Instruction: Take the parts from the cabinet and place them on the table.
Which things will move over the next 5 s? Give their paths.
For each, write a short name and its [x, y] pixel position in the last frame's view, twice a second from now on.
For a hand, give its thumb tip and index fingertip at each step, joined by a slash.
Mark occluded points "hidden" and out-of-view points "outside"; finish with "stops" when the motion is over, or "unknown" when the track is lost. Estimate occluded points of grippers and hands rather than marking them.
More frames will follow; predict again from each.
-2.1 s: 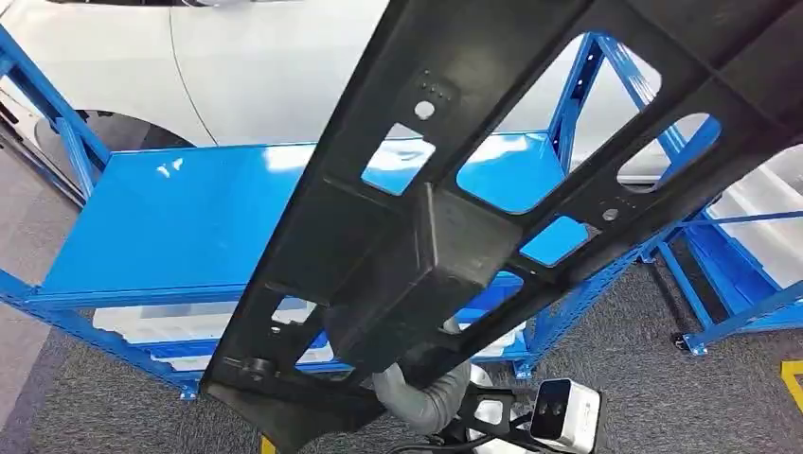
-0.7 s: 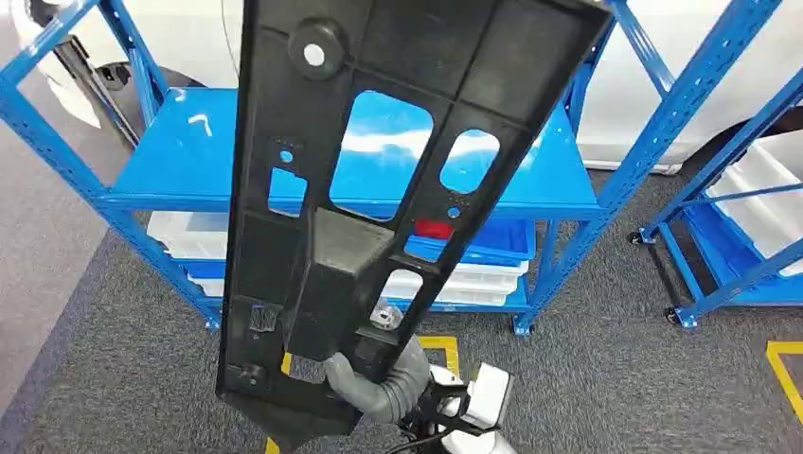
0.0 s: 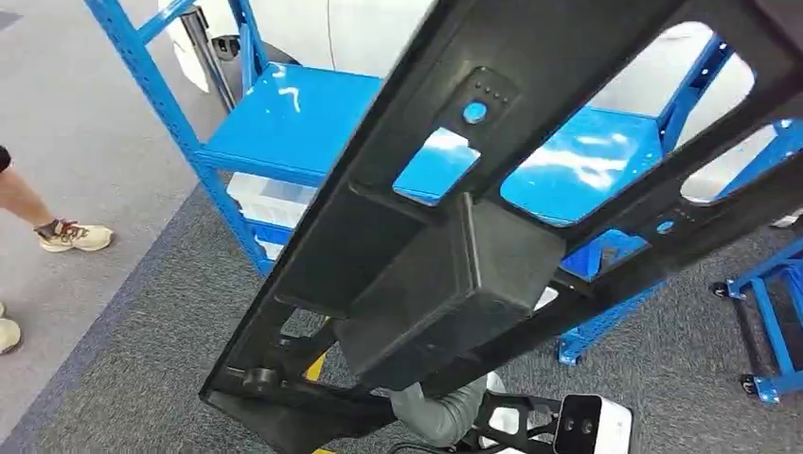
black plastic bracket panel: [492, 213] [470, 191] [437, 188] [444, 188] [447, 188] [461, 202] [476, 206] [465, 206] [465, 197] [467, 186] [487, 176]
right robot hand: [401, 386]/[462, 339] [383, 375]/[447, 326] [359, 371]/[418, 316] [364, 370]/[420, 317] [364, 371]/[420, 316] [369, 382]/[426, 330] [375, 386]/[432, 336] [372, 375]/[427, 329] [377, 358]/[432, 316] [385, 342]/[439, 303] [405, 319]/[459, 286]

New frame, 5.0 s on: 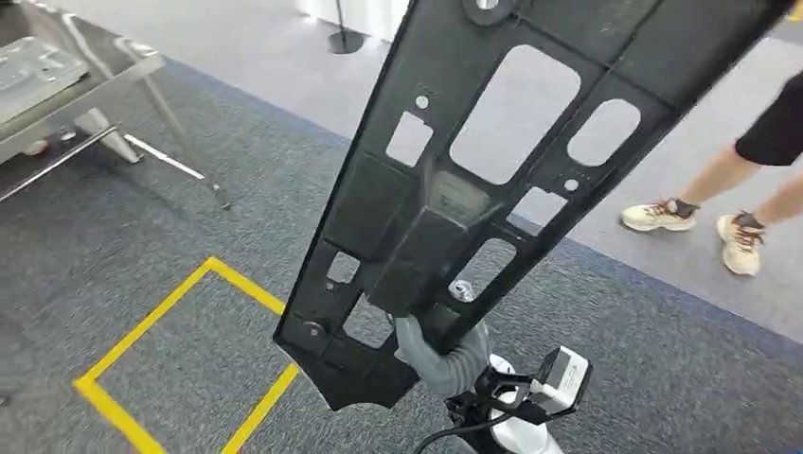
black plastic bracket panel: [487, 176] [506, 176] [523, 177] [541, 181] [559, 186] [566, 188] [573, 185] [577, 183] [512, 187] [445, 184] [445, 180]
right robot hand: [405, 319]/[459, 286] [418, 322]/[472, 288] [433, 324]/[487, 293] [447, 325]/[501, 296] [460, 326]/[514, 300] [465, 328]/[519, 303] [470, 325]/[523, 301] [473, 322]/[526, 299] [432, 338]/[483, 303] [396, 335]/[445, 295] [395, 328]/[443, 290]

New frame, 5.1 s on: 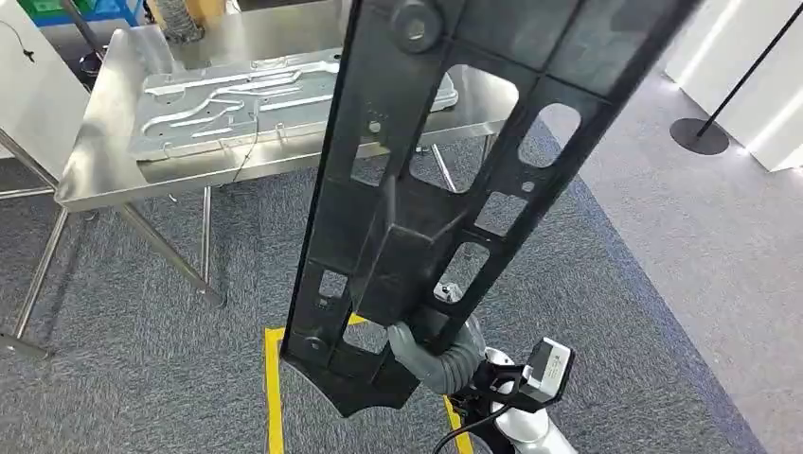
black plastic bracket panel: [448, 179] [449, 175] [450, 173] [456, 174] [496, 170] [509, 147] [516, 104] [504, 84] [419, 161] [374, 199] [367, 208]
right robot hand: [397, 326]/[444, 290] [397, 321]/[446, 285] [398, 318]/[447, 283] [398, 320]/[448, 285] [411, 322]/[465, 287] [439, 285]/[490, 250] [496, 200]/[533, 170] [527, 142]/[546, 116] [451, 188]/[441, 165] [416, 215]/[398, 190] [425, 188]/[418, 144]

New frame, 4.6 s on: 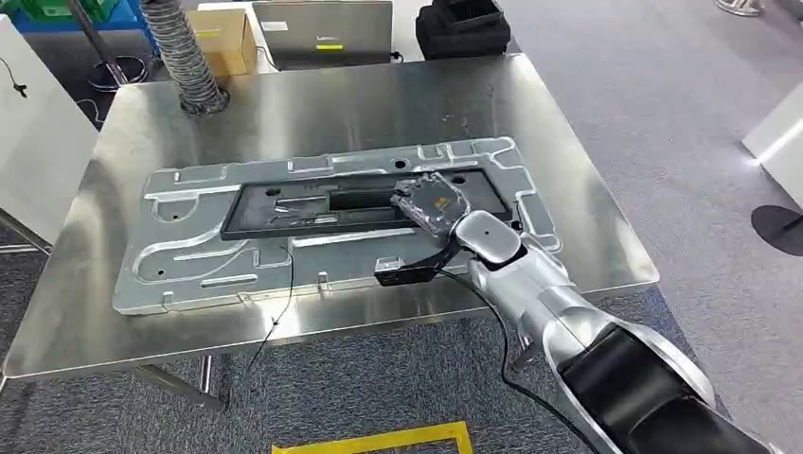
black plastic bracket panel: [368, 204] [366, 209] [368, 213] [375, 209] [382, 204] [360, 184] [367, 154] [354, 130] [354, 103] [355, 75] [360, 58]
right robot hand: [412, 219]/[393, 194] [428, 180]/[424, 131] [469, 125]/[473, 55] [619, 226]/[622, 195] [768, 326]/[772, 336] [764, 361]/[797, 404] [758, 413]/[774, 428] outside outside outside outside

